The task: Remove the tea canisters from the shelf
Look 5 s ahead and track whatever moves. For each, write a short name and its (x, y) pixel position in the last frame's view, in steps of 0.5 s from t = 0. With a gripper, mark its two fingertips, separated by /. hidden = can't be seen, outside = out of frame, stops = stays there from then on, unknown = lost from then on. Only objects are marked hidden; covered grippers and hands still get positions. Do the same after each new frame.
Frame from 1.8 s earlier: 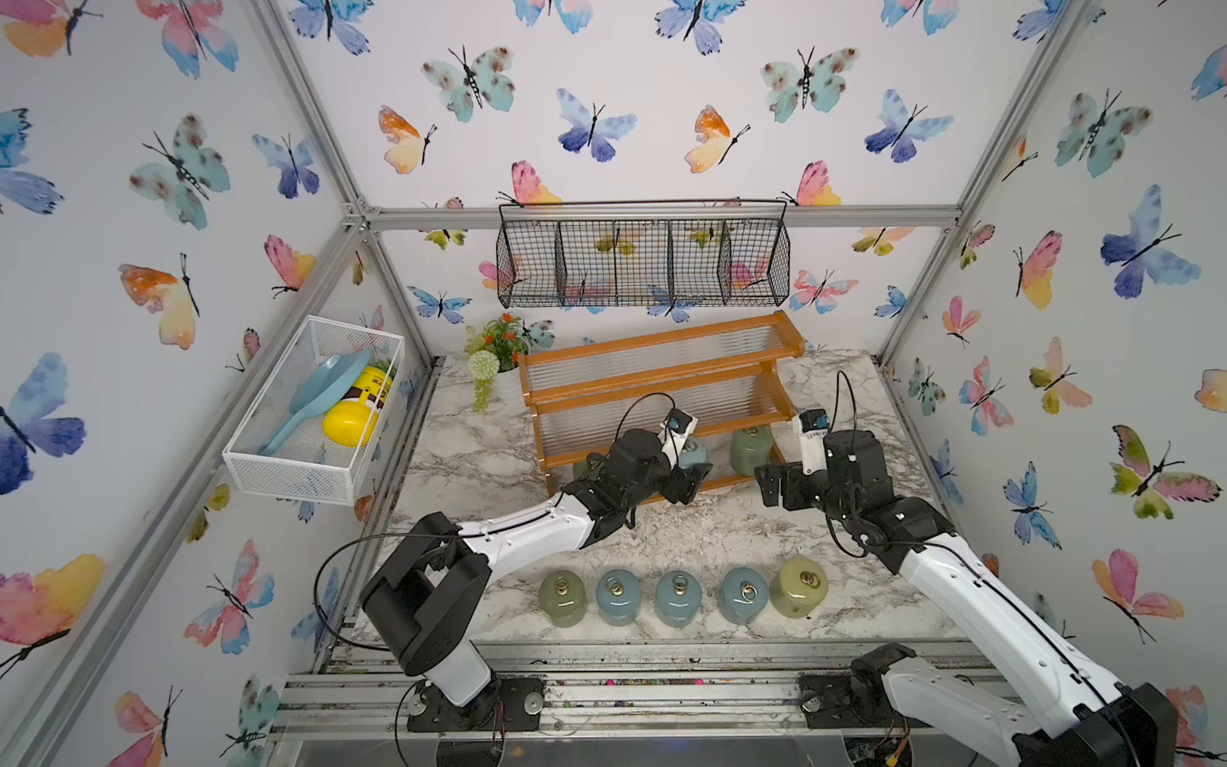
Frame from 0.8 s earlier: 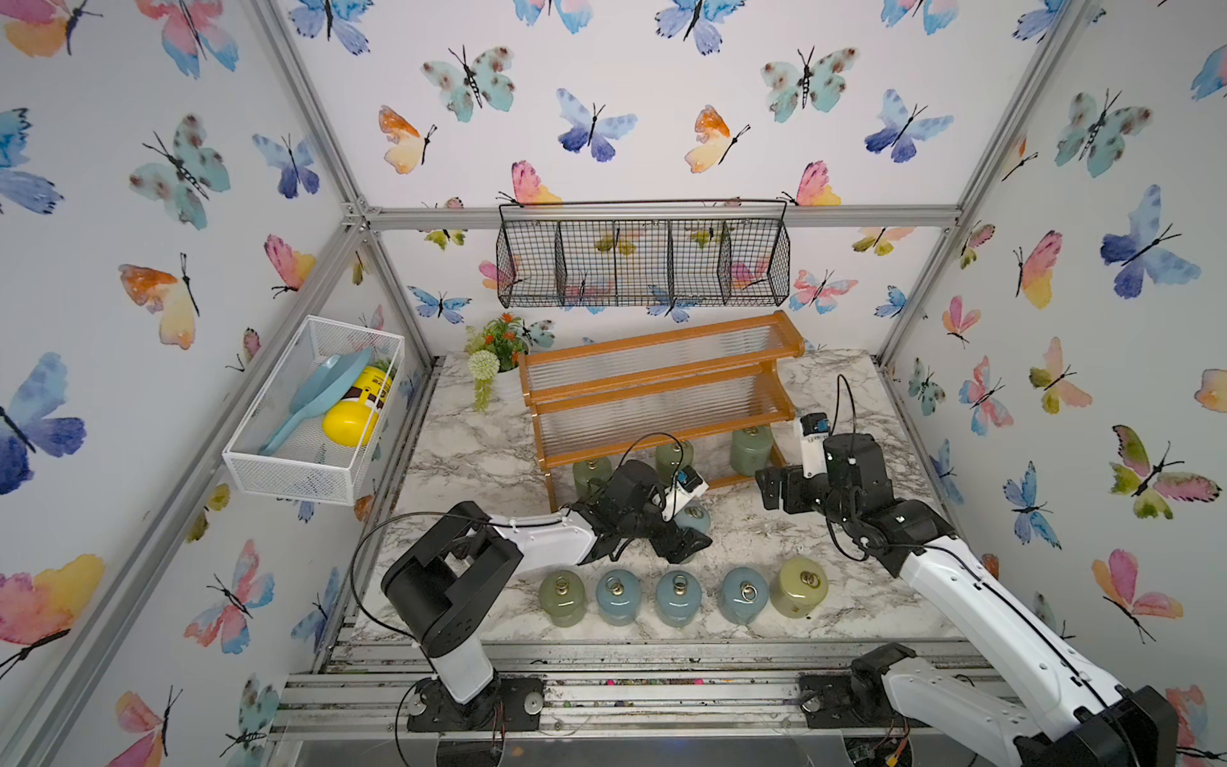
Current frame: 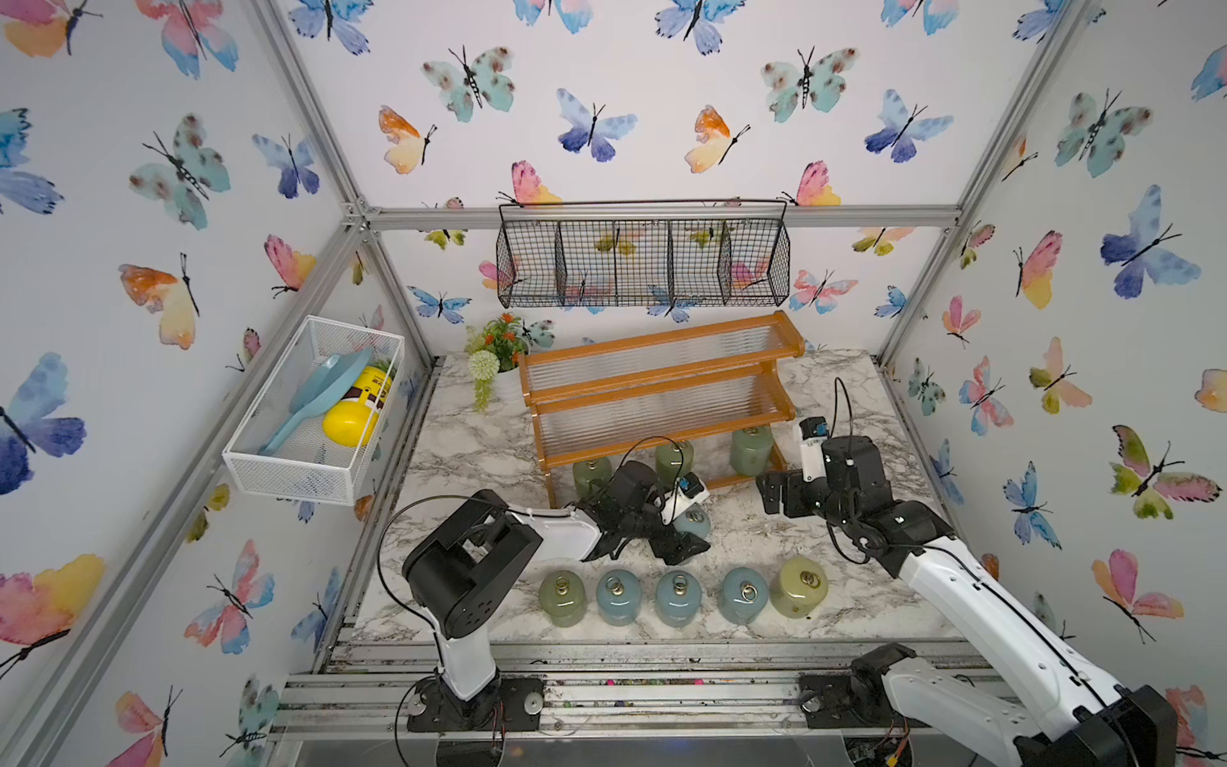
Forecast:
robot's left gripper: (691, 510)/(708, 545) (690, 509)/(707, 544) (687, 509)/(705, 545) (679, 513)/(698, 553) (675, 507)/(697, 549) (669, 487)/(694, 532) (626, 461)/(664, 503) (592, 481)/(635, 516) (582, 488)/(626, 521) stops
robot's right gripper: (759, 477)/(808, 472) (759, 477)/(808, 472) (759, 478)/(808, 472) (759, 478)/(808, 472) (759, 478)/(808, 472) (757, 477)/(805, 472) (751, 464)/(797, 457) (738, 445)/(780, 434) (732, 438)/(773, 426) stops

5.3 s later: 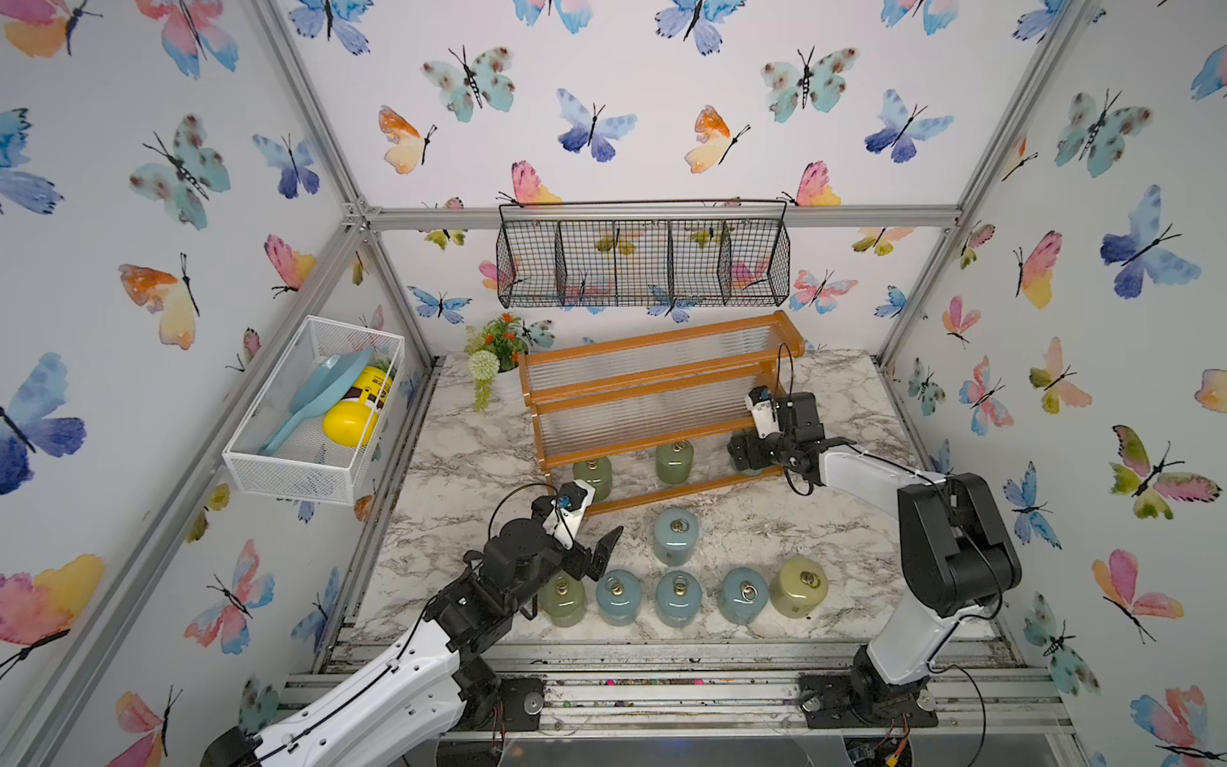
green tea canister: (748, 451) (750, 453) (743, 484) (736, 514) (730, 526) stops
robot's left gripper: (575, 497)/(620, 528) (573, 497)/(619, 528) (572, 497)/(618, 527) (573, 497)/(618, 528) (574, 498)/(619, 529) (574, 498)/(620, 529) (574, 500)/(619, 530) (572, 501)/(618, 528) (563, 497)/(612, 516) (567, 486)/(617, 500) (563, 477)/(613, 482)
robot's right gripper: (729, 442)/(765, 431) (730, 444)/(764, 434) (736, 463)/(769, 455) (716, 501)/(750, 492) (712, 514)/(747, 506) (714, 518)/(751, 510) (713, 521)/(753, 513) (710, 511)/(753, 502) (713, 502)/(757, 494) stops

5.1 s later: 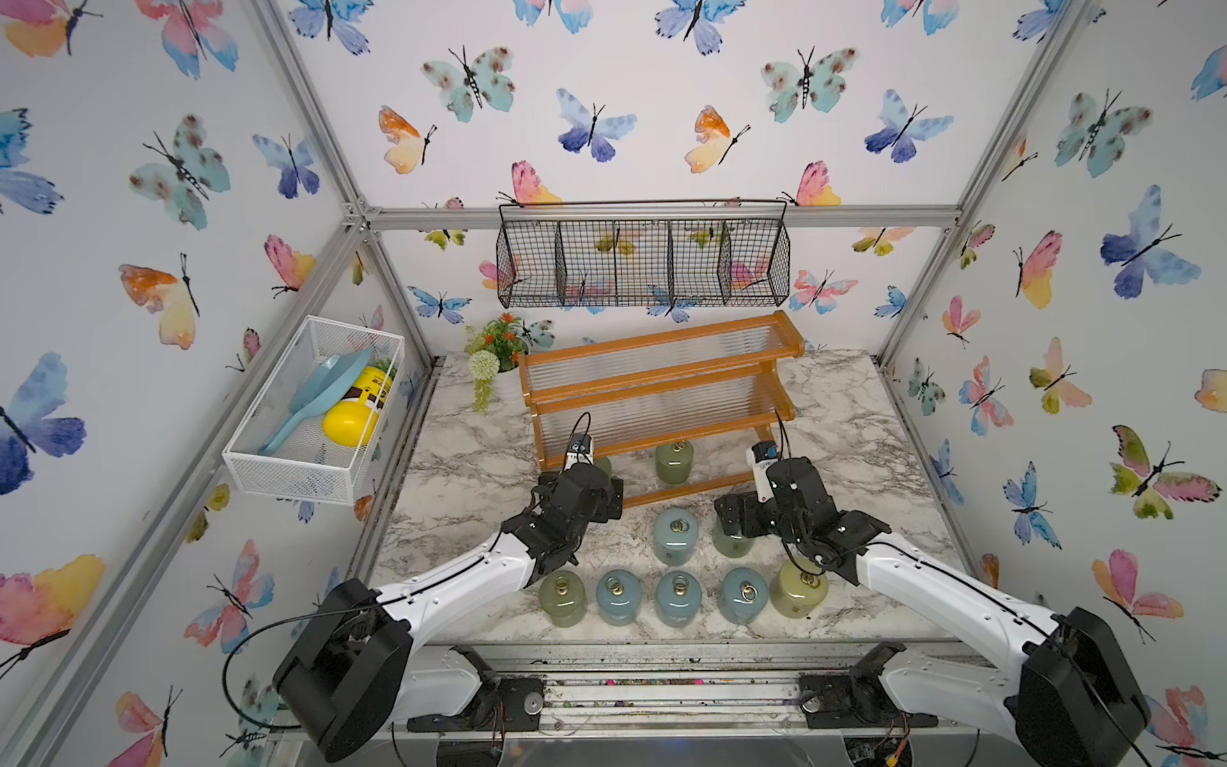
green tea canister: (592, 477) hidden hidden hidden hidden hidden hidden hidden (593, 482) (605, 504) (615, 526)
robot's left gripper: (564, 475)/(615, 479) (573, 471)/(622, 473) (575, 469)/(623, 469) (573, 466)/(621, 465) (575, 464)/(622, 463) (575, 466)/(621, 466) (577, 464)/(617, 464) (580, 467)/(618, 469) (578, 471)/(617, 476) (592, 501)/(628, 515) (602, 514)/(635, 531)

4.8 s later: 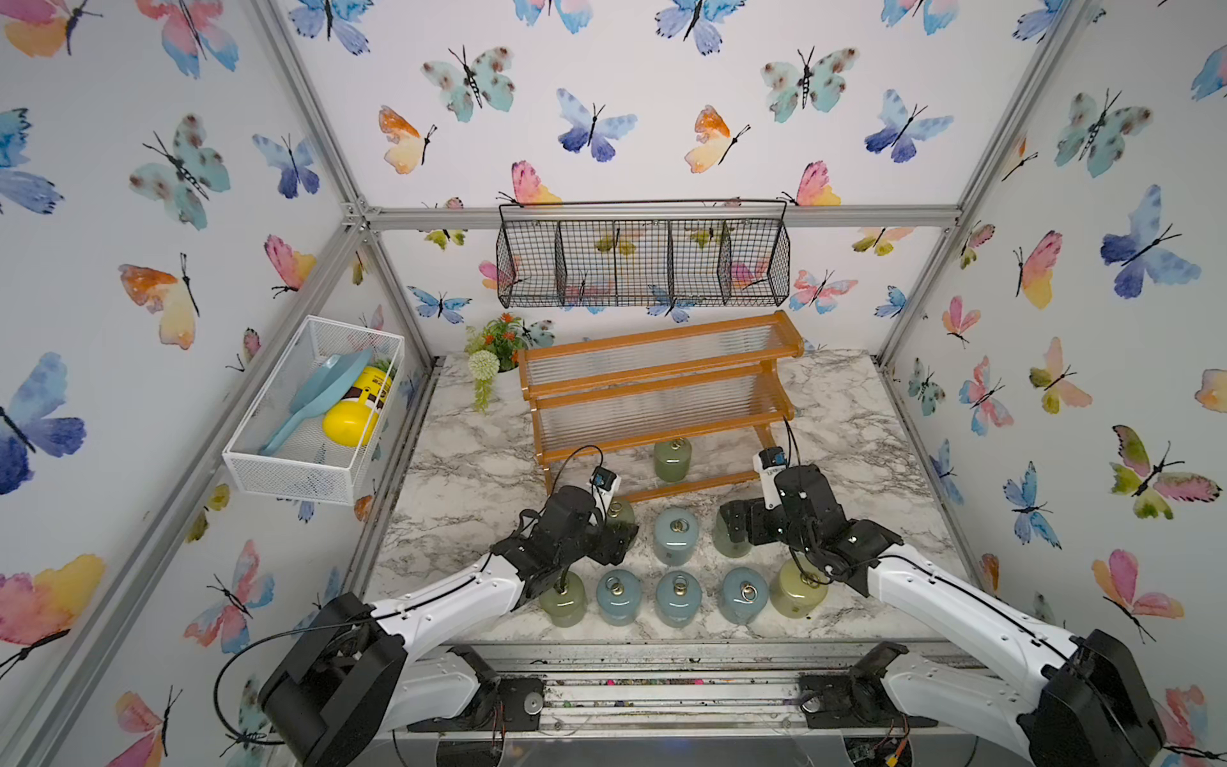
robot's left gripper: (601, 510)/(635, 528) (603, 519)/(636, 537) (605, 518)/(640, 538) (599, 512)/(639, 533) (590, 487)/(636, 508) (553, 485)/(605, 499) (532, 492)/(585, 500) stops
robot's right gripper: (722, 507)/(767, 499) (722, 507)/(767, 499) (722, 507)/(767, 499) (722, 507)/(767, 499) (708, 510)/(749, 495) (686, 489)/(726, 473) (671, 472)/(712, 456) (661, 461)/(702, 445) (655, 458)/(695, 443) stops

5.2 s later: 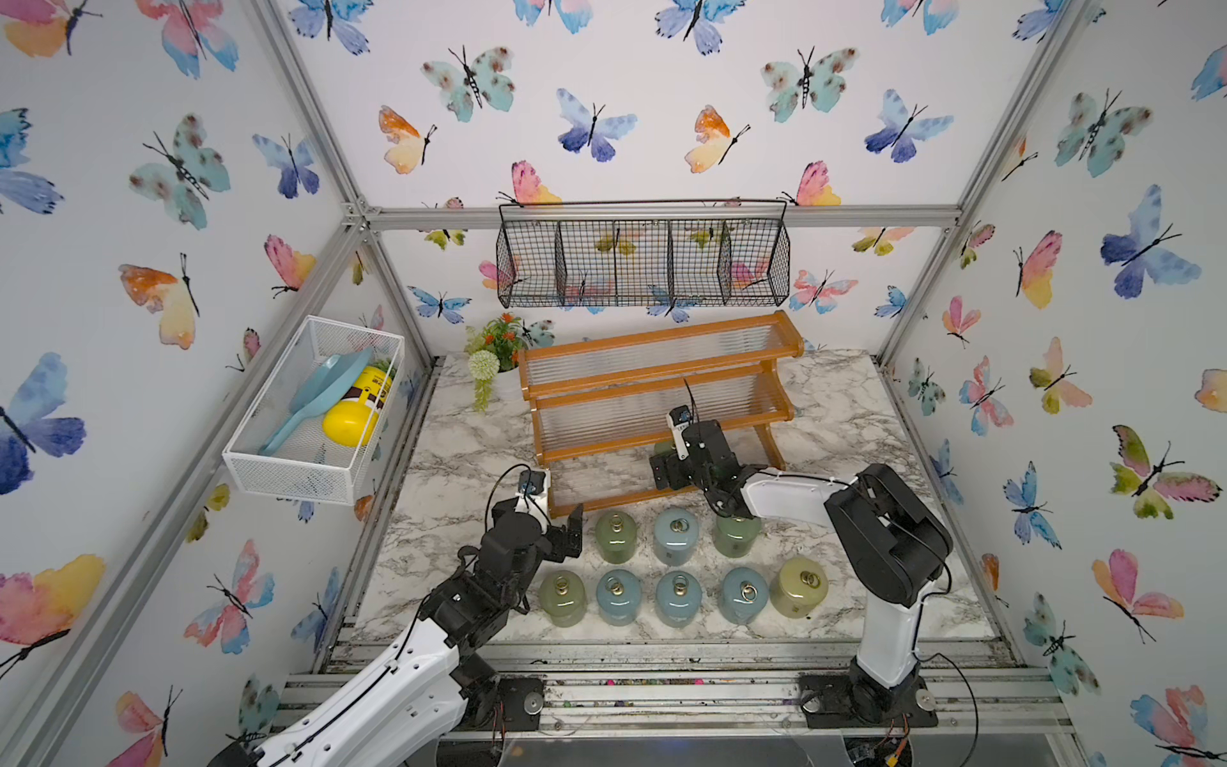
green tea canister: (671, 458) (671, 458) (673, 460) (686, 463) (715, 471) (752, 488) (778, 504) (784, 515) stops
robot's right gripper: (649, 456)/(689, 441) (647, 450)/(687, 436) (650, 448)/(684, 436) (661, 453)/(694, 441) (701, 456)/(737, 447) (740, 463)/(778, 458) (762, 490)/(802, 490) (766, 495)/(805, 500) (767, 500)/(806, 508) stops

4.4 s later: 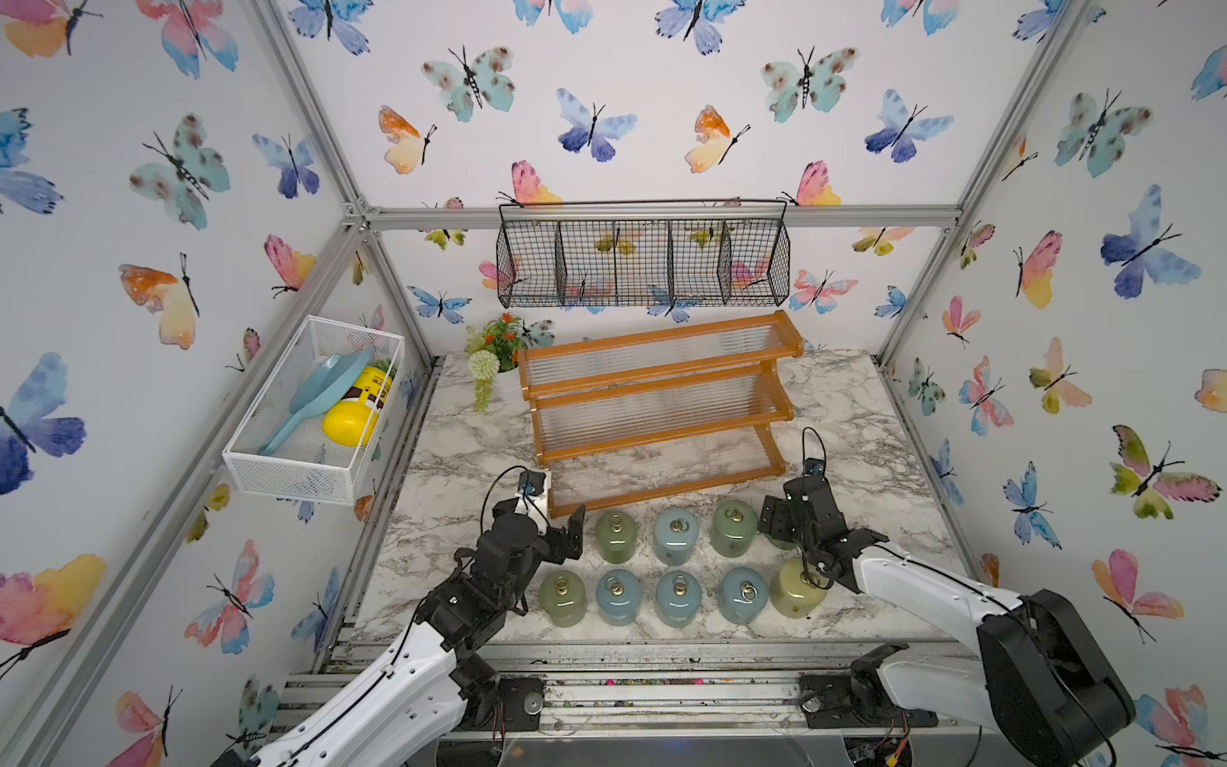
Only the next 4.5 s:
robot's left gripper: (530, 498)/(582, 508) (530, 498)/(582, 508) (516, 492)/(570, 500) (440, 482)/(493, 468) (452, 493)/(500, 482) (479, 472)/(527, 470) stops
robot's right gripper: (766, 501)/(809, 510) (768, 498)/(813, 508) (774, 470)/(824, 479) (821, 445)/(869, 453) (826, 465)/(873, 472) (827, 466)/(875, 470) (824, 465)/(872, 466) (801, 461)/(847, 458) stops

